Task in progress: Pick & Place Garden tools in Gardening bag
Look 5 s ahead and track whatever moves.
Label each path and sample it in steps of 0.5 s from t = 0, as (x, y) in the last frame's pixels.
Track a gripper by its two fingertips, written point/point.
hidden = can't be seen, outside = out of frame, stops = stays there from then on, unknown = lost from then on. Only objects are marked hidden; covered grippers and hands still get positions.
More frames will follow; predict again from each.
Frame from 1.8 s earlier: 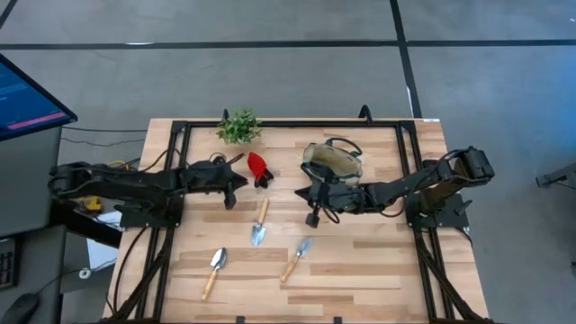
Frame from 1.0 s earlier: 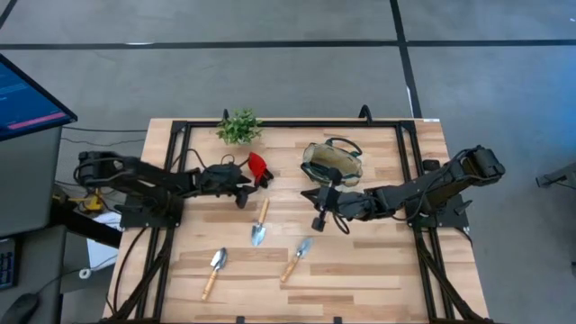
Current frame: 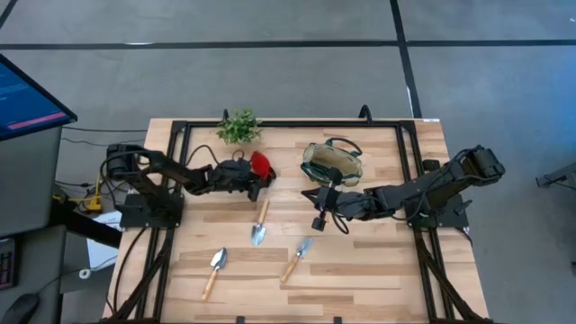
red and black glove: (262, 168) (262, 169) (262, 169) (264, 170) (270, 181) (277, 182) (280, 181) (280, 177) (282, 178) (286, 179) (285, 181)
robot's left gripper: (262, 178)/(267, 184) (263, 179)/(264, 181) (266, 178)/(266, 178) (260, 178)/(260, 178) (266, 190)/(266, 190) (275, 190)/(275, 190) (276, 187)/(276, 187) (277, 186)/(277, 186) (281, 187)/(281, 187) (287, 187)/(287, 187) (287, 189)/(287, 189)
robot's right gripper: (302, 193)/(302, 193) (302, 193)/(302, 193) (302, 193)/(302, 193) (314, 186)/(314, 186) (314, 189)/(314, 189) (310, 197)/(310, 197) (303, 188)/(304, 184) stops

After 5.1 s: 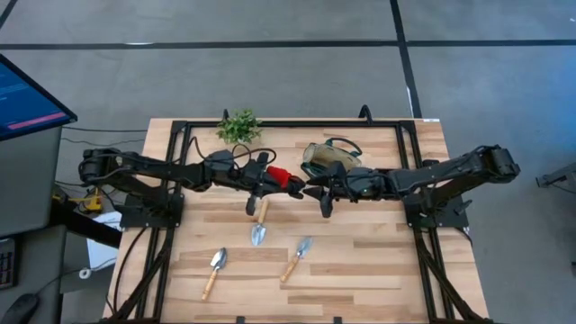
red and black glove: (285, 182) (288, 181) (287, 182) (286, 183) (286, 185) (286, 185) (288, 185) (300, 180) (322, 163) stops
robot's left gripper: (287, 189)/(287, 189) (286, 189)/(286, 189) (286, 191)/(286, 191) (286, 192)/(286, 192) (286, 192)/(286, 193) (287, 189)/(287, 191) (288, 184)/(286, 194) (288, 174)/(286, 185) stops
robot's right gripper: (303, 190)/(306, 182) (306, 187)/(309, 180) (302, 187)/(305, 180) (301, 188)/(304, 182) (303, 184)/(303, 184) (302, 186)/(302, 186) (302, 186)/(302, 186) (308, 185)/(308, 185) (331, 162)/(331, 162) stops

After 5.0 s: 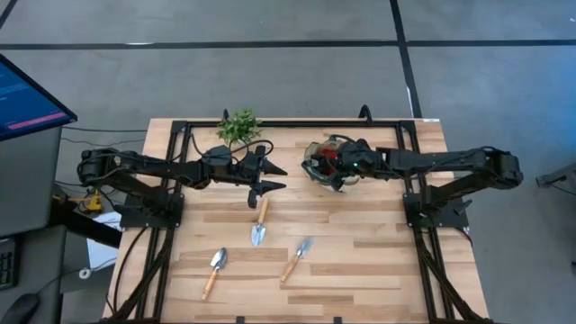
robot's left gripper: (287, 174)/(286, 185) (287, 174)/(286, 185) (286, 184)/(285, 191) (260, 189)/(260, 189) (242, 209)/(242, 209) (245, 210)/(245, 210) (252, 206)/(252, 206) (265, 204)/(265, 204) (260, 201)/(260, 201) (259, 202)/(259, 202) (267, 205)/(267, 205)
robot's right gripper: (331, 161)/(331, 161) (332, 158)/(336, 153) (336, 166)/(338, 163) (323, 187)/(323, 187) (305, 198)/(305, 198) (299, 204)/(299, 204) (299, 208)/(299, 208) (302, 209)/(302, 209) (305, 207)/(305, 207) (306, 211)/(306, 211) (306, 213)/(306, 213)

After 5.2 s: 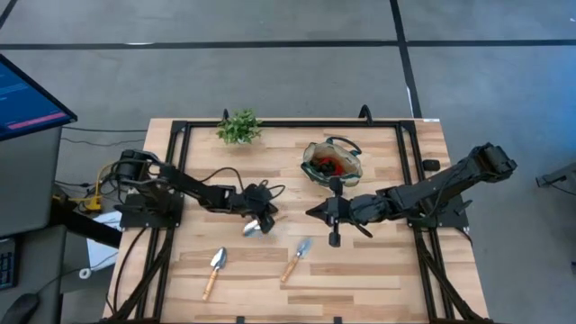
robot's left gripper: (278, 209)/(278, 210) (277, 203)/(277, 203) (255, 204)/(255, 204) (248, 213)/(248, 213) (247, 218)/(247, 218) (247, 218)/(247, 218) (247, 218)/(247, 218) (247, 218)/(247, 218) (244, 225)/(244, 225) (252, 232)/(252, 232) (254, 233)/(254, 233)
robot's right gripper: (306, 213)/(306, 213) (308, 220)/(308, 220) (291, 219)/(291, 219) (276, 230)/(276, 230) (278, 229)/(280, 223) (280, 229)/(283, 223) (280, 229)/(283, 223) (277, 234)/(279, 228) (271, 230)/(272, 228) (275, 222)/(275, 222) (278, 213)/(278, 213)

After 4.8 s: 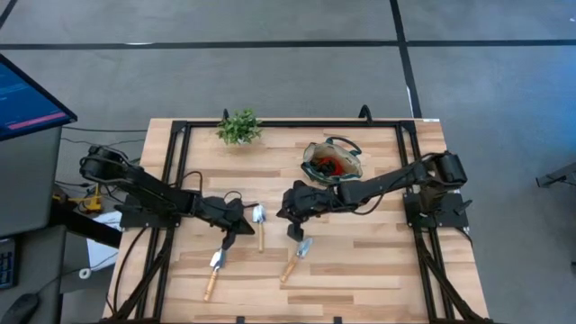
wide trowel with wooden handle: (259, 226) (259, 226) (259, 226) (262, 223) (266, 216) stops
robot's left gripper: (254, 233)/(254, 233) (253, 237)/(253, 237) (252, 235)/(252, 235) (265, 233)/(265, 233) (273, 221)/(273, 221) (272, 226)/(272, 226) (270, 231)/(270, 231) (269, 229)/(269, 229) (262, 220)/(262, 220) (249, 206)/(249, 206) (251, 209)/(251, 209)
robot's right gripper: (277, 216)/(277, 216) (282, 213)/(282, 213) (284, 211)/(284, 211) (284, 208)/(284, 208) (287, 213)/(287, 213) (288, 215)/(288, 215) (286, 213)/(286, 213) (286, 212)/(286, 212) (282, 209)/(282, 209) (280, 208)/(280, 208) (279, 203)/(279, 203)

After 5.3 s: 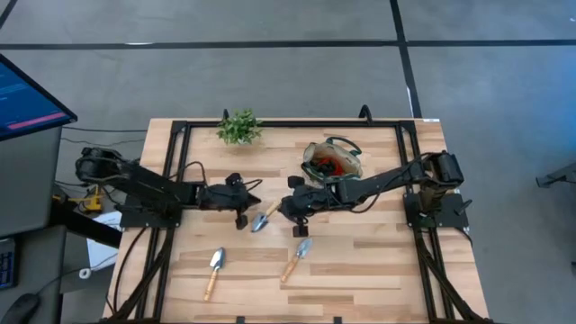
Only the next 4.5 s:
robot's left gripper: (261, 200)/(261, 200) (273, 202)/(273, 202) (277, 206)/(277, 206) (279, 207)/(279, 207) (275, 197)/(275, 197) (276, 202)/(276, 202) (276, 207)/(276, 207) (280, 203)/(280, 203) (260, 209)/(260, 209) (251, 217)/(251, 217)
robot's right gripper: (278, 211)/(278, 211) (287, 222)/(287, 222) (291, 226)/(291, 226) (291, 225)/(291, 225) (291, 224)/(291, 224) (291, 223)/(291, 223) (291, 223)/(291, 223) (291, 220)/(291, 220) (286, 211)/(286, 211) (279, 206)/(279, 205)

